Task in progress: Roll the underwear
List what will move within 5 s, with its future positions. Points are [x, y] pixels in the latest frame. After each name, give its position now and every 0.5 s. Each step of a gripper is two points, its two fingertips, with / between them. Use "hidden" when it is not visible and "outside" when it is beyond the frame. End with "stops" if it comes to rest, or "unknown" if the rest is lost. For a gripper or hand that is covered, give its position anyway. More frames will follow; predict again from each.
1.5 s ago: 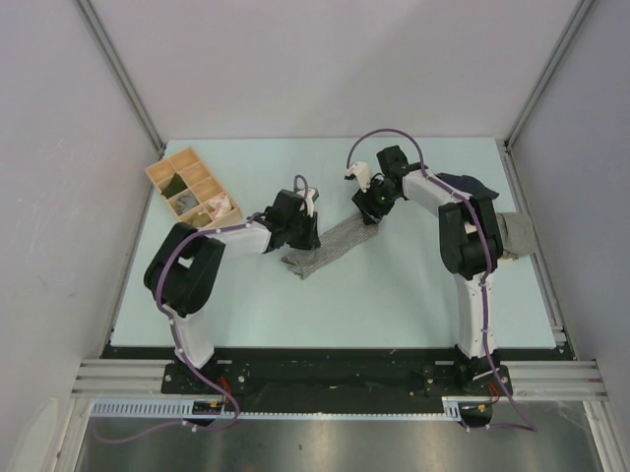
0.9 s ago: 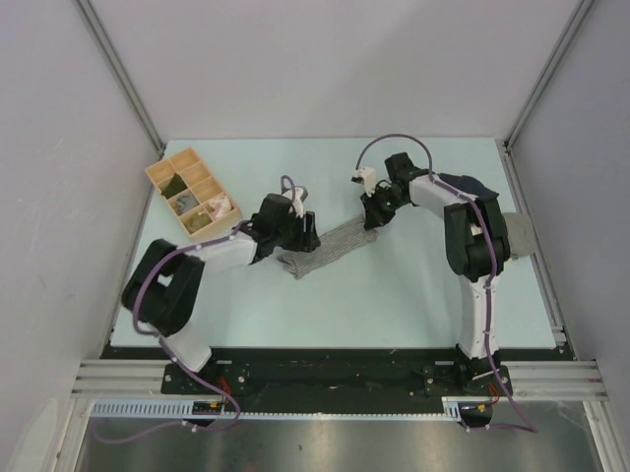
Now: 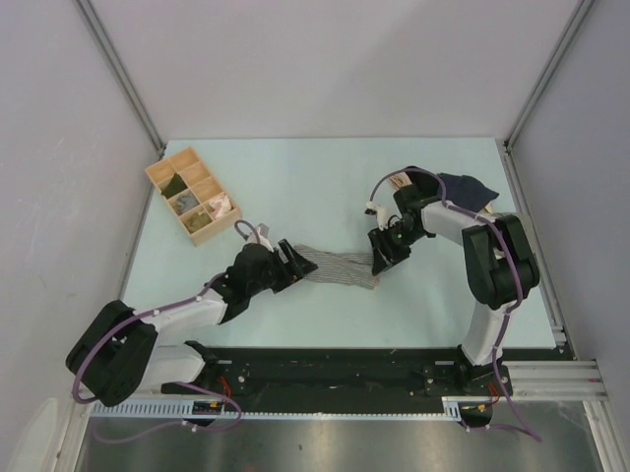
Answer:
grey striped underwear: [335, 266] [331, 259] [328, 252] [325, 246] [323, 243] [322, 241] [321, 241] [345, 263] [353, 270] stops
robot's left gripper: [299, 275]/[316, 265] [301, 281]/[318, 268] [293, 256]/[311, 245] [299, 235]/[318, 230] [274, 216]/[299, 217] [286, 241]/[305, 255] [324, 282]/[330, 315] [342, 318]/[343, 353] [344, 322]/[349, 352] [351, 304]/[358, 329] [361, 310]/[362, 314]
robot's right gripper: [374, 273]/[381, 269] [381, 263]/[387, 253] [373, 274]/[362, 253] [365, 289]/[347, 272] [364, 285]/[347, 271] [367, 281]/[353, 268] [359, 274]/[356, 271] [371, 307]/[369, 305] [371, 314]/[370, 313] stops

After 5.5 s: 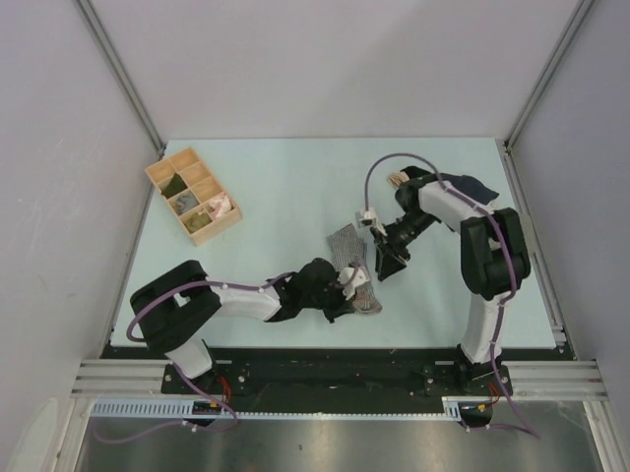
robot's left gripper: [355, 308]/[355, 308] [346, 299]/[346, 299] [346, 297]/[346, 297] [333, 284]/[339, 288] [332, 311]/[337, 332] [353, 300]/[357, 322] [357, 304]/[357, 305] [354, 301]/[354, 301] stops
robot's right gripper: [379, 280]/[376, 273] [374, 301]/[366, 288] [360, 306]/[351, 293] [353, 295]/[351, 292] [360, 302]/[359, 300] [363, 307]/[362, 306] [366, 307]/[364, 303] [387, 282]/[383, 270] [368, 310]/[360, 294] [367, 307]/[360, 291] [367, 304]/[360, 289]

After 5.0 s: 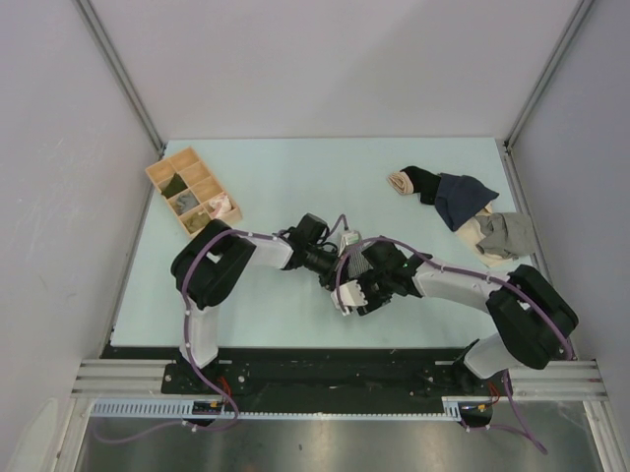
grey striped underwear: [356, 270] [356, 276] [359, 286] [365, 292] [368, 291] [363, 288] [361, 286] [362, 285] [365, 287] [369, 287] [372, 284]
robot's left gripper: [354, 298]/[354, 299] [322, 281]/[331, 298] [344, 301]/[347, 327] [358, 310]/[359, 320] [359, 310]/[359, 311] [356, 305]/[357, 306] [354, 302]/[355, 305] [335, 287]/[341, 310] [357, 294]/[360, 319] [362, 299]/[362, 303] [365, 292]/[365, 294]
robot's right gripper: [366, 302]/[360, 289] [366, 298]/[365, 294] [369, 315]/[368, 313] [371, 317]/[370, 315] [389, 272]/[388, 264] [381, 312]/[372, 292] [375, 308]/[368, 294] [371, 300]/[369, 297] [371, 303]/[370, 300] [373, 303]/[371, 300] [400, 268]/[398, 254]

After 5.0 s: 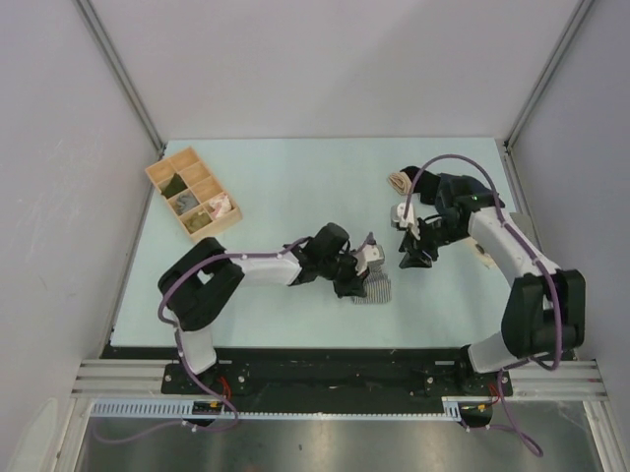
grey striped underwear: [372, 284] [370, 281] [369, 279] [369, 281] [370, 282] [371, 282] [371, 282] [360, 283] [309, 236] [252, 190] [221, 184]
robot's left gripper: [364, 292]/[365, 294] [363, 290]/[364, 291] [345, 285]/[350, 293] [338, 273]/[347, 292] [343, 272]/[355, 290] [359, 265]/[368, 279] [367, 278]/[369, 287] [362, 283]/[363, 285] [321, 242]/[323, 243] [222, 178]/[226, 178] [211, 187]/[215, 186]
robot's right gripper: [399, 266]/[398, 253] [384, 305]/[376, 283] [375, 292]/[373, 285] [373, 289]/[372, 284] [374, 286]/[373, 283] [376, 283]/[375, 281] [376, 282]/[376, 280] [380, 276]/[381, 271] [391, 235]/[394, 221] [390, 244]/[393, 230] [389, 247]/[391, 235]

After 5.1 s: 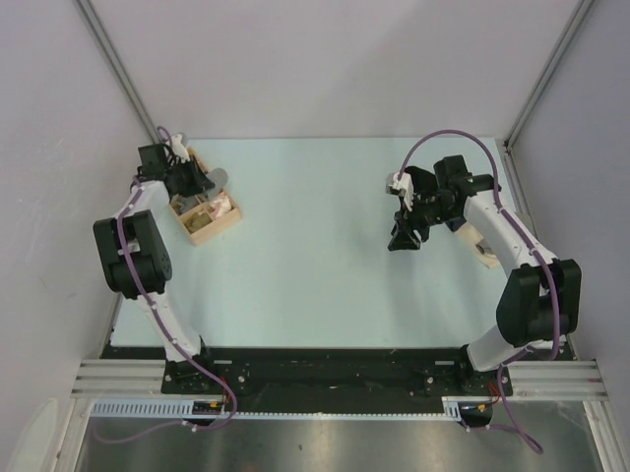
grey striped underwear: [214, 183] [209, 182] [208, 182] [208, 182] [208, 181] [209, 180] [214, 175] [211, 165] [213, 174] stops
wooden compartment box: [194, 195] [195, 194] [195, 194] [195, 194] [195, 193] [196, 192] [201, 188] [201, 188] [201, 188] [201, 184] [202, 181]
robot's left gripper: [208, 186]/[212, 185] [203, 188]/[207, 187] [202, 188]/[206, 187] [202, 188]/[206, 187] [202, 190]/[206, 188] [204, 187]/[208, 186] [211, 180]/[214, 178] [208, 167]/[211, 165] [209, 183]/[212, 181] [211, 183]/[215, 181] [214, 179]/[219, 178]

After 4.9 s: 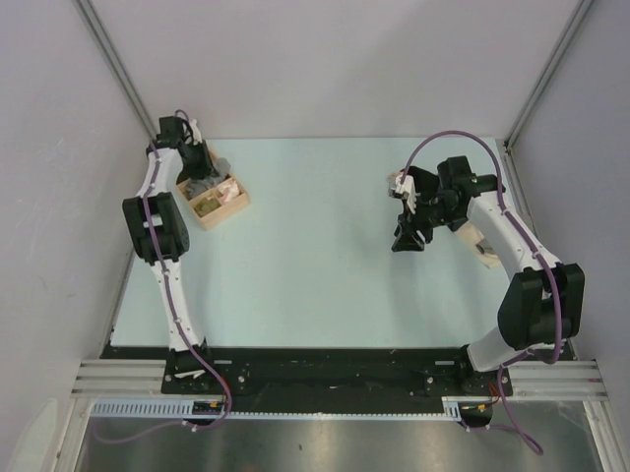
robot's left gripper: [214, 178]/[218, 177] [213, 180]/[222, 178] [211, 179]/[224, 177] [211, 179]/[225, 176] [211, 178]/[226, 175] [211, 178]/[224, 175] [209, 177]/[226, 173] [204, 170]/[226, 165] [194, 160]/[222, 157] [187, 137]/[205, 133] [203, 153]/[223, 151]

